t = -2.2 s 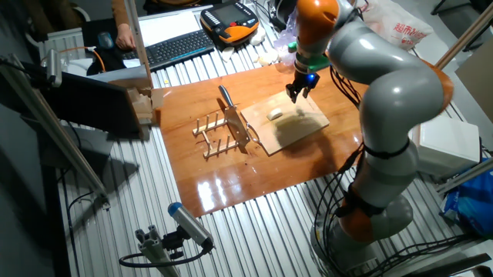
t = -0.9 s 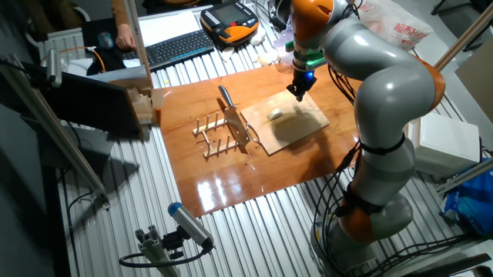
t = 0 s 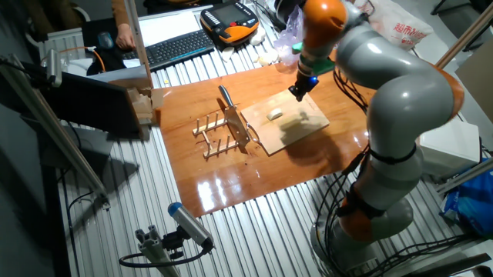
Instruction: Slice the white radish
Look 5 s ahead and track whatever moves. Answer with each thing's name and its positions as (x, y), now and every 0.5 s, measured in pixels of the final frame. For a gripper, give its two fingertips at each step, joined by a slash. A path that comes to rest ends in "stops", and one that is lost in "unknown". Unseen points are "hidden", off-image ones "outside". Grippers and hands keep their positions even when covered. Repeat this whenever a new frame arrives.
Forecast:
gripper: (297, 100)/(297, 100) (296, 101)/(296, 101) (296, 101)/(296, 101) (285, 94)/(285, 94) (269, 96)/(269, 96) (254, 104)/(254, 104) (239, 112)/(245, 112) (230, 117)/(236, 116) stops

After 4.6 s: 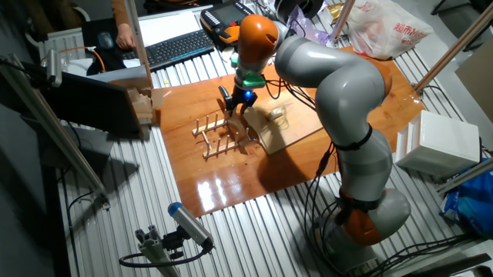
cleaver with dark handle: (235, 120) (235, 120) (235, 120) (235, 120) (236, 119) (235, 117) (237, 109) (246, 97) (253, 92) (260, 92) (269, 96)
gripper: (229, 115)/(239, 114) (229, 119)/(239, 118) (230, 123)/(236, 122) (230, 124)/(236, 123) (232, 123)/(234, 123) (231, 121)/(232, 121) (233, 116)/(233, 116) (242, 104)/(242, 104) (252, 93)/(253, 93) (257, 93)/(257, 93) (267, 97)/(267, 96)

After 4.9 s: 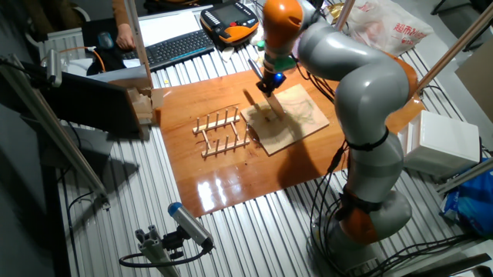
cleaver with dark handle: (268, 95) (271, 99) (273, 104) (275, 108) (276, 112) (275, 113) (275, 114) (273, 115) (272, 115) (274, 112) (274, 112)
gripper: (265, 95)/(265, 95) (271, 102)/(272, 102) (271, 106)/(271, 105) (270, 109)/(270, 109) (272, 112)/(273, 112) (273, 113)/(273, 113) (271, 114)/(272, 114) (269, 116)/(270, 116) (268, 117)/(269, 117) (271, 113)/(271, 112) (271, 111)/(271, 111)

